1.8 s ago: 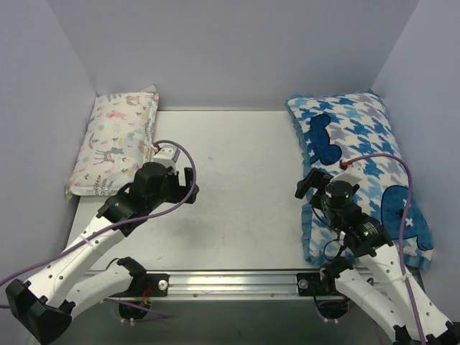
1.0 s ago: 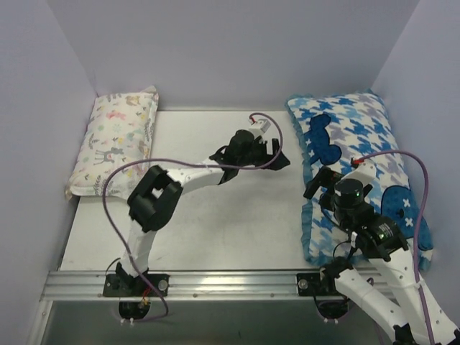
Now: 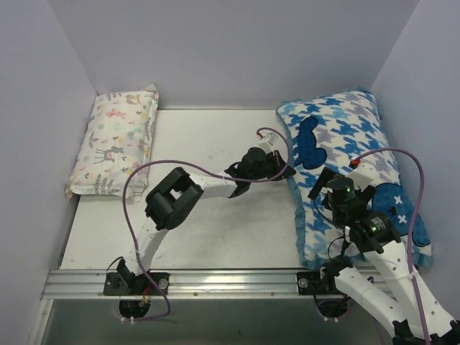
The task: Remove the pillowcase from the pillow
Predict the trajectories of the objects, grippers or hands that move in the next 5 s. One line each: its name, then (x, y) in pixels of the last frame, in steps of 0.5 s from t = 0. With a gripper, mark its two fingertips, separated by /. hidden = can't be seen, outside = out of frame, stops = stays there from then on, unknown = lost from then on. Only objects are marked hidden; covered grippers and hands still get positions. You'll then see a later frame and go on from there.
blue and white ruffled pillowcase: (348, 180) (282, 186) (260, 202) (255, 193) (246, 192) (246, 192) (248, 189) (261, 185) (270, 183) stops
robot's left gripper: (294, 173)/(294, 173) (250, 186)/(250, 186) (274, 154)/(274, 154) (245, 146)/(247, 146) (221, 118)/(242, 115) (160, 173)/(183, 166) (178, 184)/(181, 183) (180, 195)/(180, 195) (186, 203)/(186, 203) (185, 203)/(185, 203) (184, 192)/(197, 189)
robot's right gripper: (316, 187)/(345, 199) (303, 182)/(331, 191) (288, 166)/(317, 173) (298, 121)/(329, 131) (259, 178)/(288, 175) (217, 181)/(245, 171) (229, 175)/(237, 173) (267, 166)/(269, 167) (232, 176)/(250, 171) (205, 201)/(228, 187) (211, 191)/(214, 190)

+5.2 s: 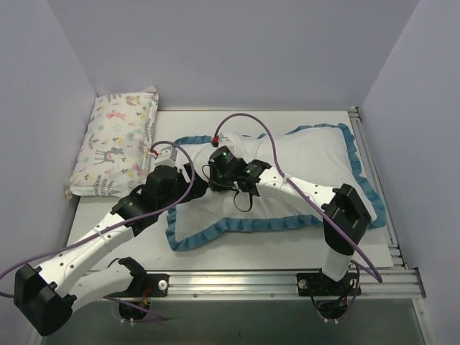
blue and white ruffled pillowcase: (273, 182) (274, 182) (271, 183) (267, 185) (263, 184) (261, 186) (266, 183) (268, 182) (275, 186) (277, 187) (280, 186)
plain white pillow: hidden hidden hidden hidden hidden hidden (267, 180) (268, 180) (275, 184) (277, 185) (283, 183)
robot's left gripper: (189, 189)/(207, 184) (188, 208)/(188, 208) (184, 208)/(184, 208) (171, 217)/(171, 217) (175, 215)/(175, 215) (175, 215)/(175, 215) (176, 209)/(176, 209) (185, 204)/(185, 204) (178, 198)/(190, 190) (182, 169)/(202, 165) (194, 164)/(206, 163)
robot's right gripper: (211, 185)/(214, 185) (213, 177)/(216, 177) (230, 168)/(233, 168) (254, 152)/(256, 152) (189, 190)/(205, 181) (180, 206)/(201, 190) (202, 189)/(205, 188) (224, 181)/(227, 181) (240, 217)/(241, 216) (240, 213)/(242, 213) (252, 209)/(253, 209)

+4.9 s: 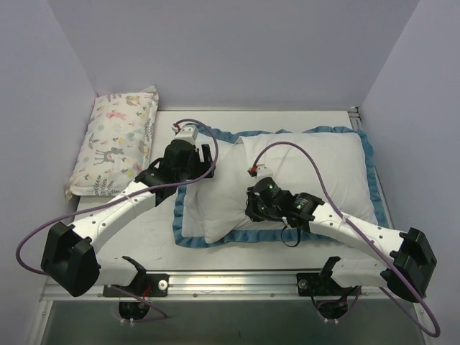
blue and white ruffled pillowcase: (280, 187) (281, 183) (283, 179) (284, 178) (285, 179) (287, 179) (283, 179) stops
plain white pillow: (282, 185) (285, 179) (288, 174) (292, 173) (294, 173) (293, 171) (285, 170) (283, 172) (286, 172) (287, 170) (284, 169)
robot's left gripper: (194, 166)/(214, 166) (189, 175)/(189, 175) (191, 179)/(191, 179) (186, 166)/(204, 162) (206, 172)/(210, 172) (195, 174)/(196, 174) (195, 176)/(195, 176) (189, 167)/(204, 162) (172, 164)/(190, 155) (170, 183)/(188, 173) (198, 183)/(215, 178)
robot's right gripper: (247, 212)/(249, 211) (265, 207)/(266, 207) (224, 196)/(246, 182) (224, 200)/(232, 195) (228, 196)/(231, 195) (250, 192)/(252, 192) (265, 192)/(267, 192) (264, 190)/(266, 190) (220, 197)/(245, 182) (229, 190)/(232, 189) (221, 180)/(224, 180)

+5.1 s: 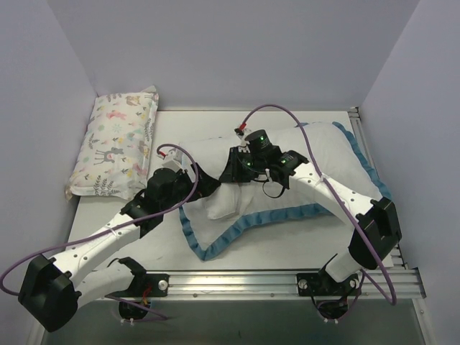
blue and white ruffled pillowcase: (280, 179) (280, 178) (280, 177) (280, 176) (281, 173) (282, 173) (279, 175) (278, 179) (287, 177) (297, 165) (299, 165)
plain white pillow: (282, 170) (279, 168) (278, 167) (277, 166) (278, 164) (274, 165) (258, 167) (253, 168) (255, 164) (246, 152) (251, 160)
robot's left gripper: (202, 186)/(219, 182) (201, 190)/(218, 183) (210, 195)/(224, 188) (220, 193)/(230, 189) (220, 188)/(220, 188) (212, 188)/(212, 188) (188, 181)/(188, 181) (182, 178)/(182, 178) (190, 170)/(190, 170) (185, 153)/(185, 153) (176, 151)/(176, 151)
robot's right gripper: (220, 180)/(223, 180) (219, 170)/(222, 171) (219, 171)/(222, 172) (220, 171)/(223, 172) (226, 163)/(248, 160) (259, 164)/(269, 163) (302, 157)/(303, 158) (274, 164)/(295, 167) (238, 202)/(262, 197) (293, 185)/(295, 186) (316, 144)/(319, 145)

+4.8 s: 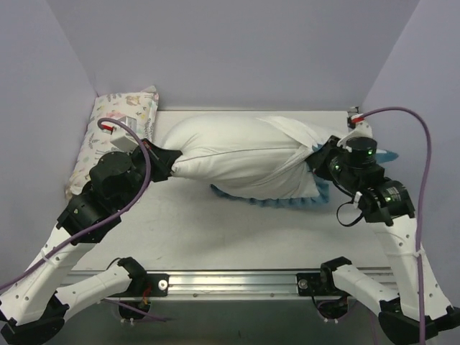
blue and white ruffled pillowcase: (305, 162) (288, 170) (282, 174) (291, 183) (290, 169) (286, 163) (268, 144) (271, 145) (271, 151) (273, 157) (269, 161)
plain white pillow: (254, 154) (246, 171) (245, 181) (255, 195) (253, 193) (258, 192) (243, 175) (237, 170) (228, 167) (221, 165) (216, 165)
robot's left gripper: (177, 151)/(177, 151) (183, 160)/(186, 159) (163, 160)/(186, 151) (164, 184)/(186, 176) (176, 182)/(197, 178) (191, 209)/(212, 208) (170, 184)/(193, 182) (184, 216)/(205, 213) (198, 206)/(200, 206) (166, 180)/(166, 180) (152, 173)/(152, 173)
robot's right gripper: (308, 157)/(311, 158) (276, 139)/(279, 140) (244, 134)/(263, 136) (256, 123)/(282, 126) (255, 187)/(282, 180) (257, 195)/(264, 192) (248, 169)/(250, 170) (237, 168)/(239, 169) (231, 170)/(233, 171) (280, 165)/(282, 166) (250, 175)/(263, 176)

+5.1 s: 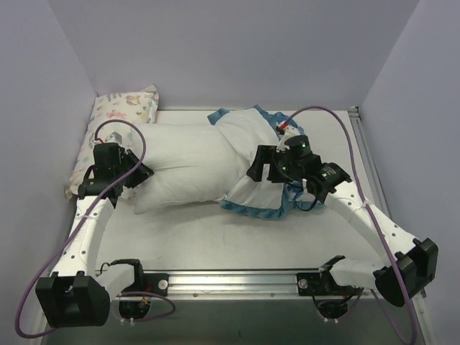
blue and white ruffled pillowcase: (266, 162) (266, 162) (266, 163) (264, 160) (272, 157) (264, 160) (265, 158) (277, 162) (288, 168) (273, 190) (268, 181)
plain white pillow: (214, 165) (213, 167) (213, 166) (212, 159) (219, 152) (211, 156) (208, 158) (216, 162) (233, 176) (228, 196) (224, 185)
robot's left gripper: (148, 174)/(151, 171) (136, 150)/(154, 142) (176, 207)/(197, 199) (181, 186)/(184, 184) (169, 165)/(169, 165) (165, 158)/(165, 158) (174, 157)/(174, 157) (174, 158)/(174, 158) (172, 144)/(172, 144) (170, 155)/(181, 152) (160, 142)/(182, 136)
robot's right gripper: (248, 173)/(269, 172) (298, 150)/(321, 161) (285, 180)/(305, 189) (295, 180)/(297, 181) (326, 169)/(327, 171) (292, 162)/(312, 169) (242, 202)/(270, 189) (267, 177)/(270, 176) (282, 126)/(285, 125) (242, 149)/(262, 148) (265, 159)/(293, 158)

